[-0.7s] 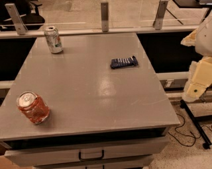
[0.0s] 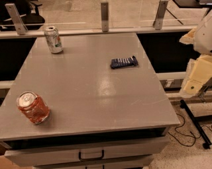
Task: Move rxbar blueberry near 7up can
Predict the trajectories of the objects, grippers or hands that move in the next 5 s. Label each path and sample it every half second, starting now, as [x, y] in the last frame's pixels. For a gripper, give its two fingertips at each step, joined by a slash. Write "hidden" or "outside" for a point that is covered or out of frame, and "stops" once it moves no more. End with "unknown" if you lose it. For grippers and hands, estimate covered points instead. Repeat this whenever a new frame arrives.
dark blue rxbar blueberry bar: [124, 63] [124, 63] [124, 63] [124, 63] [124, 63] [123, 62] [124, 60] [124, 58] [125, 55] [116, 54] [103, 51]
robot gripper: [184, 95]/[180, 41] [170, 82]/[169, 39] [154, 75]/[157, 41] [139, 73]/[143, 44] [128, 71]/[133, 50] [127, 66]/[129, 54] [127, 63]/[129, 54] [128, 60]/[129, 52] [130, 58]/[130, 49] [120, 57]/[121, 48] [106, 53]/[107, 45]

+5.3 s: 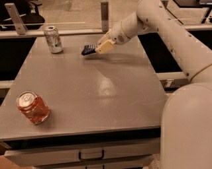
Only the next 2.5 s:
dark blue rxbar blueberry bar: [94, 49] [86, 48] [78, 47] [75, 49] [75, 51] [75, 51]
robot gripper: [96, 51]/[98, 44] [88, 50]/[89, 43] [79, 49]/[81, 42] [76, 48]/[79, 41] [74, 52]/[80, 38] [73, 56]/[81, 36]

